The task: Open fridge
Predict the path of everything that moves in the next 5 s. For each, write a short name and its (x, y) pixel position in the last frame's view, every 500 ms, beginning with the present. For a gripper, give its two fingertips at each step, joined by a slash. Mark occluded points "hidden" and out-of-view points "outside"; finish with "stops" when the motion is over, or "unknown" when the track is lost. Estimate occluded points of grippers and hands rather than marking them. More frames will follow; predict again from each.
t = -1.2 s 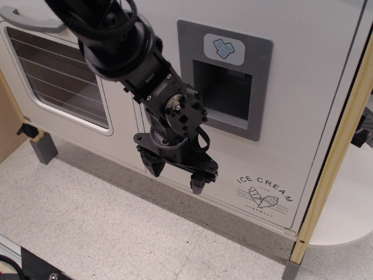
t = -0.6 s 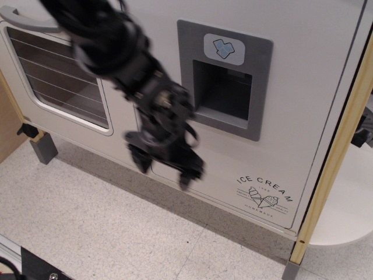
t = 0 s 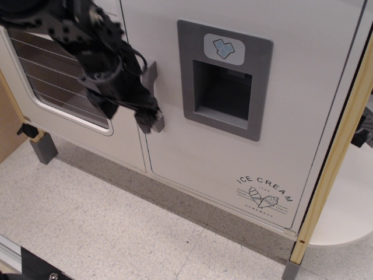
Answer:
white toy fridge door: (238, 102) (238, 102) (238, 102) (238, 102) (230, 106) (222, 110) (218, 112) (219, 112) (219, 112) (213, 117) (209, 127)
black robot gripper: (109, 118)/(146, 133) (111, 98)/(147, 112) (130, 93)/(159, 103) (139, 92)/(155, 98) (128, 112)/(142, 116) (104, 136)/(124, 146) (62, 152)/(93, 167) (31, 120)/(70, 129) (28, 81)/(72, 80) (35, 85)/(76, 86) (31, 104)/(69, 107)

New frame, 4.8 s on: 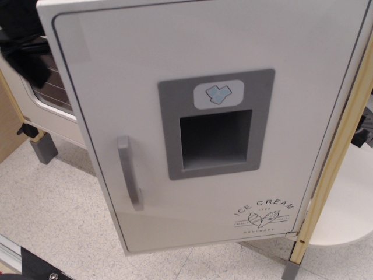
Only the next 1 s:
white toy fridge door: (210, 120) (218, 142) (272, 170)
black robot gripper: (40, 88)/(79, 89) (31, 131)/(70, 139) (80, 176)/(125, 196)

